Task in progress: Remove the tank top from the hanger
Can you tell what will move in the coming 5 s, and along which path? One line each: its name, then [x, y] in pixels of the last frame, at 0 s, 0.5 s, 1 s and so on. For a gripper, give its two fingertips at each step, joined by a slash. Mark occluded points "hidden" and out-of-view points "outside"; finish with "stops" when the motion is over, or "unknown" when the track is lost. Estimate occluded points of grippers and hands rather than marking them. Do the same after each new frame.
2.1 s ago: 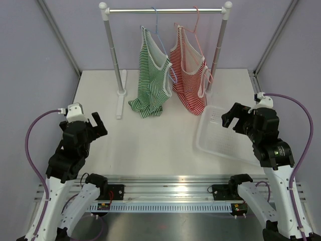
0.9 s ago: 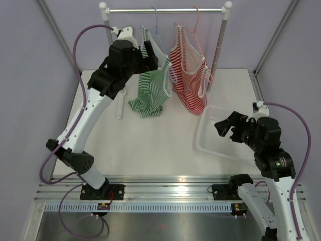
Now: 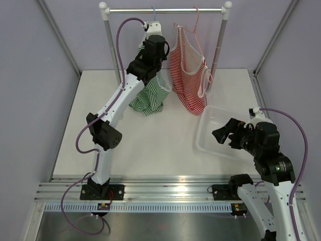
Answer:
green striped tank top: [151, 80] [149, 79] [149, 79] [149, 92] [149, 118] [148, 120] [148, 121] [146, 124] [145, 128] [148, 135] [150, 143]
blue hanger: [156, 50] [153, 52] [148, 50] [142, 70] [141, 112] [138, 117] [135, 119] [139, 107] [143, 73] [132, 52] [120, 73]
robot's left gripper: [155, 50]/[158, 50] [153, 46]/[154, 46] [150, 41]/[151, 41] [140, 71]/[140, 71] [140, 114]/[141, 114] [138, 116]/[138, 116] [132, 123]/[132, 123] [131, 116]/[131, 116] [147, 85]/[147, 85] [132, 60]/[132, 60] [121, 83]/[121, 83]
robot's right gripper: [213, 132]/[229, 135] [211, 131]/[225, 135] [211, 129]/[226, 132] [202, 117]/[214, 117] [163, 111]/[173, 110] [162, 100]/[162, 100] [166, 91]/[166, 91] [165, 98]/[165, 98] [152, 125]/[152, 125] [177, 143]/[177, 143] [163, 130]/[178, 124]

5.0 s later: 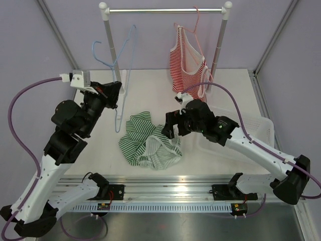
green striped tank top: [150, 143] [150, 143] [150, 143] [150, 143] [150, 143] [151, 143] [162, 137] [186, 122] [223, 124] [227, 135] [227, 135]
blue hanger: [120, 73] [131, 67] [134, 41] [140, 39] [142, 43] [142, 44] stops
robot's left gripper: [121, 82]/[121, 82] [133, 67]/[133, 67] [139, 41]/[140, 41] [140, 40]/[141, 40] [120, 50]/[140, 48] [94, 90]/[114, 85] [87, 118]/[108, 115] [90, 125]/[110, 122] [91, 124]/[111, 122] [93, 122]/[113, 120] [105, 116]/[123, 113]
robot's right gripper: [163, 132]/[178, 126] [172, 125]/[189, 119] [172, 135]/[188, 128] [168, 141]/[183, 135] [159, 137]/[173, 131] [143, 140]/[156, 131] [153, 143]/[153, 143] [179, 119]/[179, 119] [234, 116]/[234, 116] [228, 127]/[236, 128] [220, 111]/[239, 116]

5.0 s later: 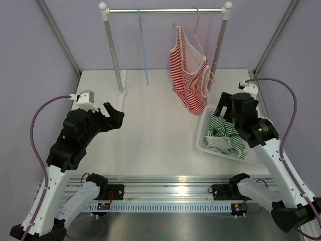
red striped tank top: [189, 73] [189, 73] [188, 73] [185, 73] [181, 76] [172, 106] [168, 119] [163, 129] [157, 134] [156, 139] [157, 144]
pink hanger: [194, 48] [194, 48] [193, 48] [190, 50] [183, 56] [169, 94] [166, 108] [163, 119] [164, 125] [167, 116] [160, 78]
robot's left gripper: [106, 116]/[124, 113] [107, 124]/[125, 124] [110, 124]/[128, 125] [111, 125]/[129, 126] [110, 122]/[127, 123] [111, 93]/[130, 96] [122, 103]/[138, 108] [126, 108]/[128, 108] [108, 107]/[108, 107] [114, 108]/[114, 108] [139, 123]/[139, 123]
robot's right gripper: [218, 108]/[238, 113] [195, 66]/[215, 64] [192, 49]/[198, 48] [192, 48]/[192, 48] [186, 56]/[186, 56] [172, 101]/[172, 101] [167, 119]/[167, 119] [169, 121]/[169, 121] [171, 135]/[171, 135] [179, 130]/[179, 130] [164, 95]/[164, 95]

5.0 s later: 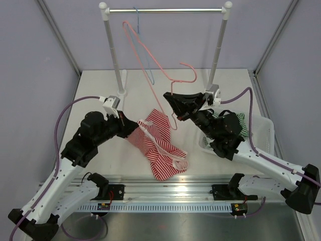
red striped tank top: [157, 145] [156, 145] [156, 145] [156, 145] [157, 145] [159, 145] [162, 147] [170, 143] [192, 133] [220, 129] [243, 136]
pink hanger: [159, 75] [197, 72] [205, 50] [208, 39] [205, 43] stops
robot's left gripper: [138, 124]/[138, 124] [122, 124]/[137, 124] [108, 125]/[126, 126] [107, 128]/[125, 130] [114, 128]/[133, 128] [142, 138]/[159, 141] [160, 146]/[160, 146] [165, 131]/[166, 132] [185, 124]/[185, 124] [222, 120]/[222, 120] [244, 128]/[245, 128]
robot's right gripper: [166, 93]/[166, 93] [197, 79]/[197, 79] [202, 46]/[202, 46] [203, 44]/[203, 44] [195, 54]/[214, 54] [209, 103]/[226, 99] [207, 125]/[221, 117] [224, 129]/[241, 122] [249, 137]/[270, 131] [263, 146]/[285, 141] [262, 148]/[285, 142]

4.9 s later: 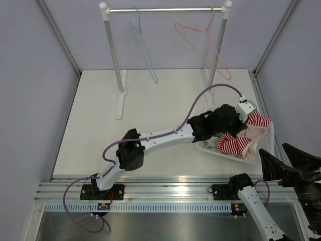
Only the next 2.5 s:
red striped tank top: [244, 136] [235, 140] stops
robot's left gripper: [245, 126]/[245, 126] [233, 142]/[235, 145] [201, 96]/[219, 107] [117, 107]/[139, 107] [80, 129]/[102, 123] [74, 133]/[96, 127]
robot's right gripper: [263, 147]/[285, 142] [250, 145]/[271, 139] [243, 136]/[263, 133] [229, 121]/[250, 122] [230, 125]/[252, 126] [229, 124]/[251, 125]

